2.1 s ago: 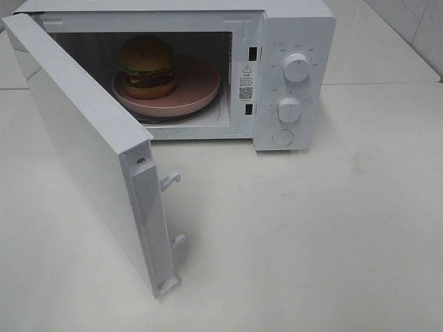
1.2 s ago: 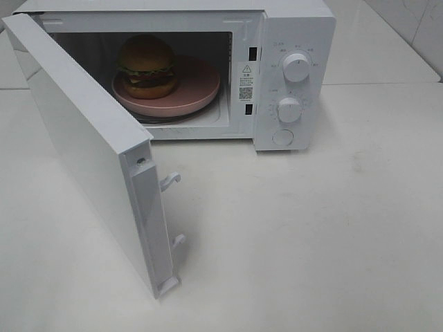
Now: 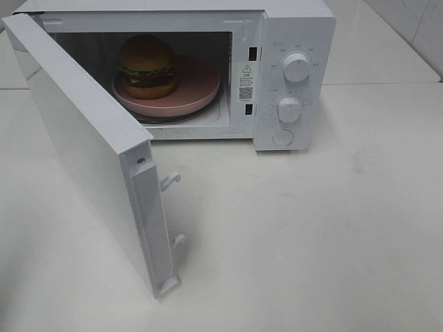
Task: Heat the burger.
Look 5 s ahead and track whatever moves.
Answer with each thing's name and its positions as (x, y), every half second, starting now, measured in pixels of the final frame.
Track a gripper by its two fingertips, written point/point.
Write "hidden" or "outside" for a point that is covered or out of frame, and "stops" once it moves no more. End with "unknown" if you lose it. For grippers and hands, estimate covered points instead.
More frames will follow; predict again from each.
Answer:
white microwave door: (89, 148) (89, 148) (89, 148) (89, 148) (91, 147) (107, 137) (131, 118) (141, 101) (143, 89) stops
left gripper: outside outside outside outside (25, 115)/(21, 110) (78, 107)/(74, 103) (126, 93)/(121, 89) (162, 78)/(157, 76) (190, 72)/(186, 70) (208, 73)/(203, 71) (205, 78)/(201, 76)

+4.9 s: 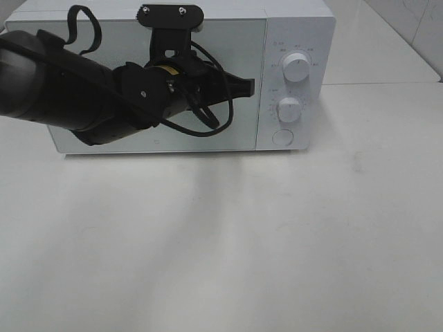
left gripper: (210, 71)/(205, 68) (186, 109)/(185, 104) (163, 147)/(166, 140) (140, 185)/(147, 176) outside outside outside outside outside outside outside

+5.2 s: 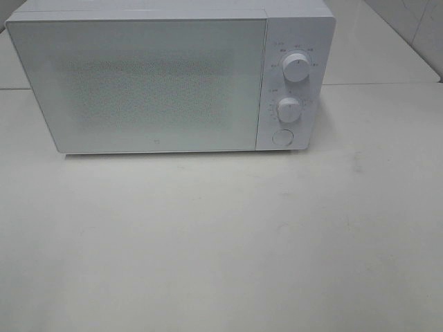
right gripper: outside outside outside outside (411, 72)/(441, 69) (380, 87)/(423, 86) (333, 101)/(380, 101) (294, 111)/(344, 111) (274, 113)/(325, 113) (268, 109)/(318, 110) (266, 107)/(313, 109)

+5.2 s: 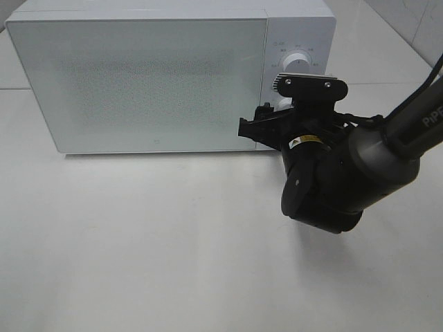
right gripper: (264, 110)/(311, 112) (268, 107)/(315, 109) (266, 107)/(310, 109) (271, 109)/(306, 110) (276, 109)/(301, 110) (276, 109)/(301, 110) (276, 108)/(301, 111) (280, 104)/(299, 116) (284, 100)/(295, 120) (288, 99)/(291, 121) (291, 98)/(287, 121)

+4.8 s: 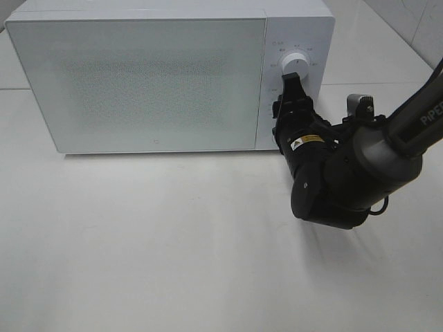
right gripper: (290, 98)/(289, 122) (293, 99)/(286, 121) (295, 100)/(284, 120) (295, 100)/(284, 120) (295, 100)/(284, 120) (287, 97)/(276, 119) (279, 95)/(268, 117) (282, 115)/(277, 124) (302, 168)/(310, 145) (371, 164)/(371, 149) outside

